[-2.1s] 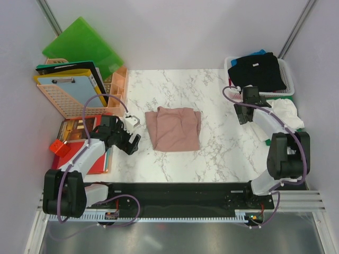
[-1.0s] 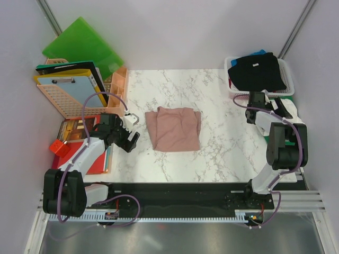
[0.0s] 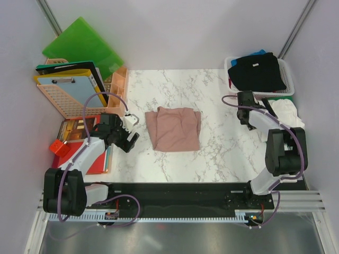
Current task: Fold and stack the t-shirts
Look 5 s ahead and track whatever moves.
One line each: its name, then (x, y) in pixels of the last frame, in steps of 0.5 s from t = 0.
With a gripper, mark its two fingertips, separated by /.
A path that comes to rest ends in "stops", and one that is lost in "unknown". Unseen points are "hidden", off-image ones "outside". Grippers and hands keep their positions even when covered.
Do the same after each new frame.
white t-shirt: (278, 119) (278, 119) (277, 119) (273, 120) (268, 120) (266, 121) (252, 126) (248, 127) stops
robot's left gripper: (121, 135)/(133, 145) (120, 135)/(132, 145) (120, 137)/(132, 148) (120, 142)/(132, 153) (119, 142)/(131, 153) stops
robot's right gripper: (261, 126)/(277, 117) (251, 129)/(267, 121) (244, 110)/(263, 105) (266, 117)/(286, 116) (272, 126)/(290, 128) (267, 128)/(285, 129) (241, 138)/(256, 133) (237, 140)/(252, 135) (256, 131)/(275, 128) (261, 128)/(280, 125) (237, 125)/(253, 121)

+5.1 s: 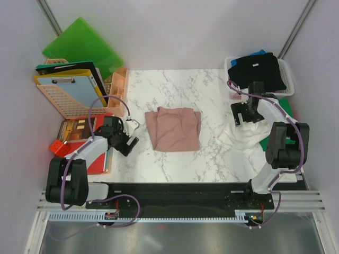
white t-shirt: (247, 127) (248, 127) (250, 127) (251, 127) (251, 127) (248, 128) (255, 111) (255, 101) (254, 92) (253, 89) (253, 89)
robot's right gripper: (237, 125)/(253, 122) (252, 127)/(269, 125) (273, 133)/(292, 133) (268, 132)/(286, 133) (263, 131)/(280, 132) (264, 132)/(264, 132) (265, 105)/(265, 105) (266, 71)/(266, 71) (254, 77)/(268, 77) (259, 83)/(279, 81) (249, 86)/(265, 85)

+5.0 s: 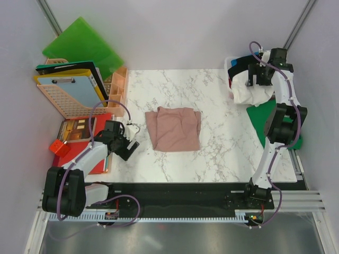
white t-shirt: (253, 89) (253, 88) (261, 63) (261, 63) (260, 70) stops
robot's right gripper: (249, 85)/(265, 84) (255, 84)/(255, 84) (269, 52)/(269, 52) (252, 86)/(265, 86) (271, 77)/(295, 75) (257, 123)/(276, 121) (272, 127)/(290, 128) (271, 129)/(288, 129) (256, 137)/(272, 134) (256, 137)/(272, 134) (278, 133)/(296, 133)

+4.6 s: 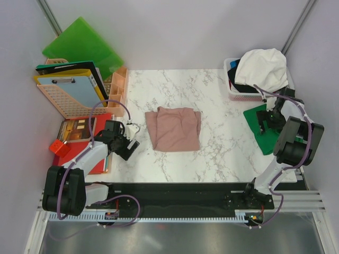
green t-shirt: (272, 127) (272, 127) (272, 127) (272, 127) (272, 127) (272, 127) (267, 127) (234, 128) (217, 134) stops
red t-shirt: hidden hidden hidden hidden (292, 122) hidden hidden (253, 127) (238, 133) stops
robot's left gripper: (118, 144)/(130, 155) (118, 144)/(130, 155) (118, 144)/(131, 154) (119, 144)/(131, 154) (119, 144)/(131, 154) (119, 144)/(131, 154) (119, 144)/(131, 154) (119, 143)/(131, 154) (118, 143)/(130, 154) (119, 143)/(131, 154) (128, 130)/(139, 141)
robot's right gripper: (261, 134)/(278, 132) (282, 133)/(301, 133) (283, 113)/(301, 117) (279, 120)/(290, 123) (287, 118)/(287, 118) (279, 130)/(279, 130) (270, 128)/(270, 128) (232, 127)/(232, 127) (217, 134)/(217, 134) (222, 109)/(240, 100) (216, 122)/(223, 117)

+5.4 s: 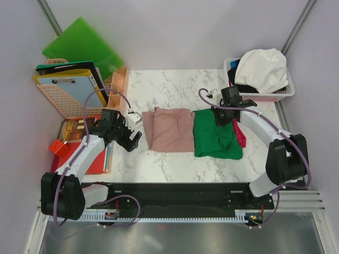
green t-shirt: (216, 134) (217, 134) (224, 134) stops
red t-shirt: (237, 134) (238, 134) (246, 134) (248, 134) (248, 134) hidden hidden hidden hidden hidden (248, 134)
robot's left gripper: (126, 134)/(137, 145) (124, 138)/(136, 149) (124, 139)/(136, 150) (126, 139)/(137, 150) (143, 139)/(149, 143) (141, 134)/(144, 133) (144, 134)/(146, 131) (140, 132)/(145, 131) (140, 135)/(149, 136) (146, 130)/(154, 131) (146, 129)/(154, 130)
robot's right gripper: (216, 124)/(216, 124) (222, 129)/(222, 129) (233, 129)/(233, 129) (215, 116)/(230, 107) (203, 142)/(209, 136) (196, 139)/(200, 136) (190, 133)/(195, 131) (189, 131)/(194, 129) (190, 131)/(195, 129) (189, 130)/(194, 128) (191, 131)/(198, 128)

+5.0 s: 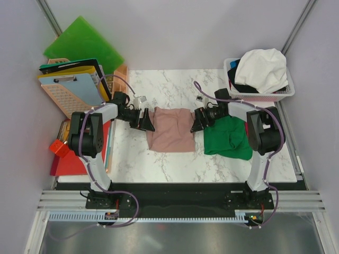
pink t-shirt: (170, 130) (170, 130) (167, 132) (167, 133) (169, 131) (172, 125) (179, 120) (192, 118) (210, 116) (220, 119) (227, 124)
robot's left gripper: (146, 129)/(154, 130) (151, 127)/(159, 127) (159, 130)/(159, 130) (157, 131)/(157, 131) (157, 124)/(157, 124) (158, 122)/(158, 122) (162, 116)/(162, 116) (178, 116)/(178, 116) (192, 117)/(192, 117) (206, 121)/(206, 121) (213, 124)/(213, 124)
robot's right gripper: (191, 131)/(198, 128) (182, 133)/(187, 130) (179, 137)/(179, 137) (180, 138)/(180, 138) (186, 135)/(186, 135) (188, 132)/(188, 132) (195, 124)/(195, 124) (211, 123)/(211, 123) (228, 118)/(228, 118) (241, 118)/(241, 118) (249, 119)/(249, 119)

